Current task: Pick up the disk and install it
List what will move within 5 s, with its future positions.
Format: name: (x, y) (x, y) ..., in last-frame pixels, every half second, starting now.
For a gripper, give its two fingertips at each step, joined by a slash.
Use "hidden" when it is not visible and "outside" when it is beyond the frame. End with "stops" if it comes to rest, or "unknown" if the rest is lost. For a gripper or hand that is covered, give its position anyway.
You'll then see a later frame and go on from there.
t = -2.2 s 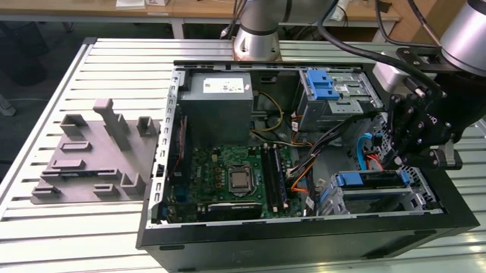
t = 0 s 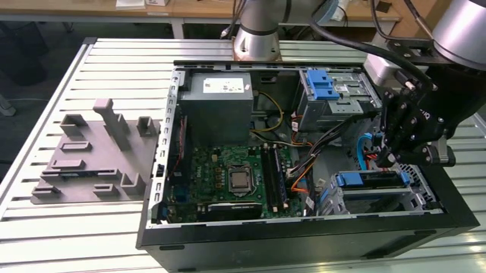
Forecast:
gripper: (384, 163)/(384, 163) (384, 161)/(384, 161) (387, 155)/(387, 156) (385, 153)/(385, 153) (381, 150)/(381, 150) (380, 144)/(380, 144) (379, 140)/(379, 140) (377, 135)/(378, 137) (375, 130)/(377, 134) (372, 129)/(376, 137) (370, 132)/(374, 139)

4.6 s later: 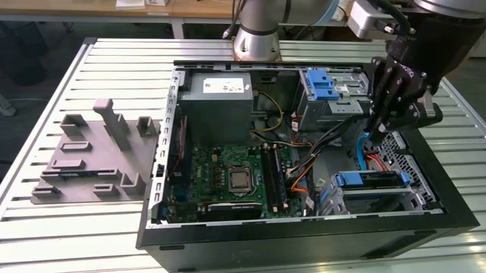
gripper: (371, 131)/(375, 138) (370, 132)/(374, 140) (370, 135)/(374, 142) (371, 140)/(375, 148) (372, 145)/(375, 153) (371, 149)/(375, 157) (370, 152)/(374, 160) (371, 155)/(374, 163) (371, 158)/(375, 166) stops

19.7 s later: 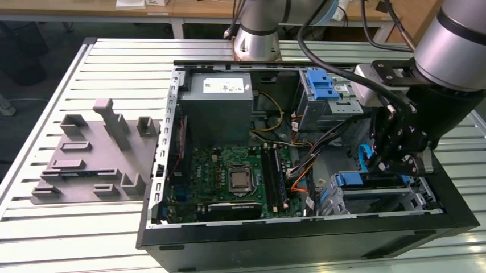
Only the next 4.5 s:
gripper: (374, 167)/(375, 170) (373, 167)/(375, 170) (374, 168)/(375, 172) (374, 169)/(376, 172) (374, 169)/(375, 173) (373, 170)/(375, 174) (373, 171)/(375, 174) (373, 171)/(375, 174) (373, 171)/(375, 175) (371, 165)/(377, 180)

